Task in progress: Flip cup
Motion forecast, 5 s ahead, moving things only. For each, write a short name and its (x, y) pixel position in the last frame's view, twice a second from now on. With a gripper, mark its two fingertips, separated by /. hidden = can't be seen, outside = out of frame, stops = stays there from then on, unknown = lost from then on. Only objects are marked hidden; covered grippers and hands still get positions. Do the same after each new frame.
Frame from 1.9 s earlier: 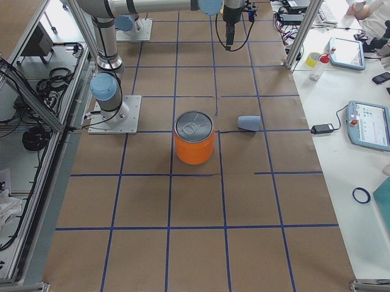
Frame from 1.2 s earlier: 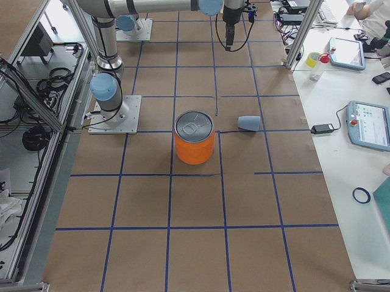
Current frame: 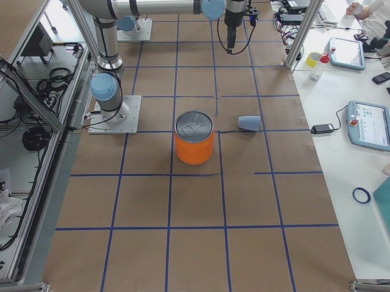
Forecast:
light blue cup: (249, 123) (249, 123) (249, 123) (249, 123) (249, 123) (249, 123) (250, 123) (254, 112) (252, 85) (242, 68) (231, 51)
left gripper: (230, 54)/(230, 47) (238, 74)/(238, 68) (247, 95)/(246, 89) (252, 113)/(252, 106) (250, 120)/(250, 113) (247, 127)/(247, 119) (248, 129)/(248, 121) (252, 119)/(252, 111) (253, 91)/(251, 84) (245, 70)/(238, 67) (236, 50)/(225, 50)

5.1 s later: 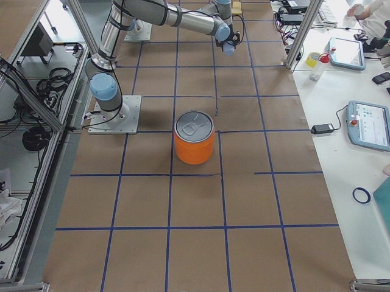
light blue cup: (229, 47) (225, 49) (222, 50) (219, 52) (220, 51) (221, 51) (220, 50) (219, 50) (219, 50) (220, 50) (224, 45)
left gripper: (234, 46)/(222, 46) (231, 47)/(219, 48) (229, 49)/(216, 49) (226, 50)/(213, 50) (227, 49)/(212, 50) (229, 44)/(214, 45) (232, 40)/(219, 40) (238, 53)/(229, 48) (234, 56)/(230, 49) (223, 52)/(223, 46) (222, 51)/(222, 45)

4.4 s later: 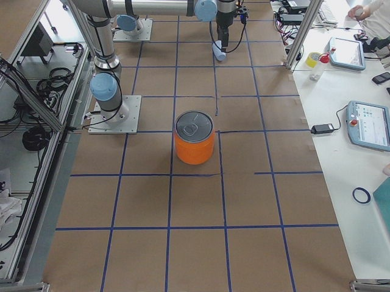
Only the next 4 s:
light blue cup: (219, 50) (223, 46) (228, 41) (232, 36) (234, 27) (235, 18) (233, 22) stops
right gripper: (218, 42)/(219, 46) (224, 39)/(224, 40) (230, 35)/(229, 35) (236, 32)/(233, 29) (238, 24)/(235, 22) (239, 17)/(236, 15) stops

